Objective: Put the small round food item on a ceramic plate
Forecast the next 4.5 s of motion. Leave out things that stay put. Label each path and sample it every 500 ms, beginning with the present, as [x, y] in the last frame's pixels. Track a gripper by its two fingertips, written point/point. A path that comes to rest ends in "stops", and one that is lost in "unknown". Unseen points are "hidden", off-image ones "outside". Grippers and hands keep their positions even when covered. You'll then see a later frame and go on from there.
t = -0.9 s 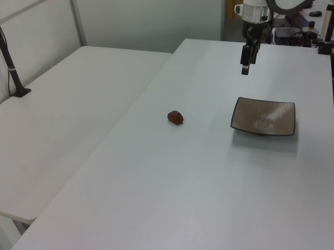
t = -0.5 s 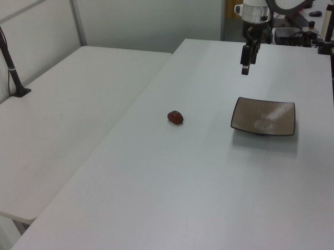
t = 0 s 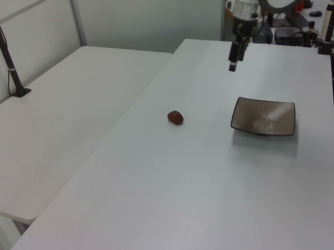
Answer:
small round reddish-brown food item: [175, 118] [175, 118] [175, 118] [175, 117] [180, 111] [208, 100] [248, 104] [267, 111] [259, 119] [258, 119]
gripper: [239, 63]/[232, 73] [202, 86]/[189, 93] [186, 103]/[171, 110] [180, 117]/[166, 125] [172, 112]/[168, 113] [201, 103]/[199, 106] [243, 105]/[242, 109] [250, 102]/[247, 115] [251, 73]/[244, 84] [253, 55]/[243, 63]

